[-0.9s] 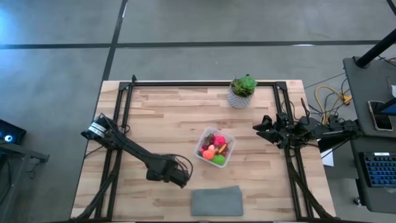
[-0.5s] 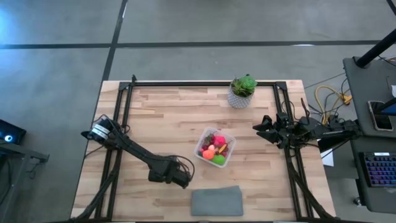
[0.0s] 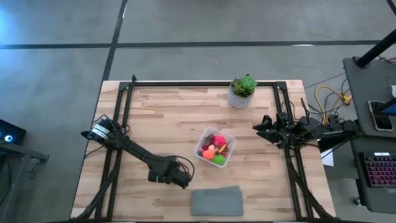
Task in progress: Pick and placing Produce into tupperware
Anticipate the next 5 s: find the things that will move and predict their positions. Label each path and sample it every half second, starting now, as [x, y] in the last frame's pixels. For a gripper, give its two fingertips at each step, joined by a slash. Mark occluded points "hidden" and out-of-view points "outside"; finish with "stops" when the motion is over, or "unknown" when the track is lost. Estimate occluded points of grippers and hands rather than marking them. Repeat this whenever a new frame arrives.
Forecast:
robot's left gripper: [170, 181]/[176, 182] [171, 179]/[174, 179] [194, 162]/[196, 164] [216, 142]/[218, 145] [214, 141]/[219, 148] [213, 141]/[218, 148] [211, 142]/[214, 151] [186, 138]/[183, 146] [167, 128]/[165, 136] [161, 126]/[158, 132] [152, 113]/[151, 120]

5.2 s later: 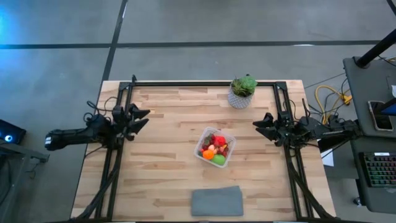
robot's left gripper: [152, 112]/[151, 120] [158, 124]/[157, 132] stops

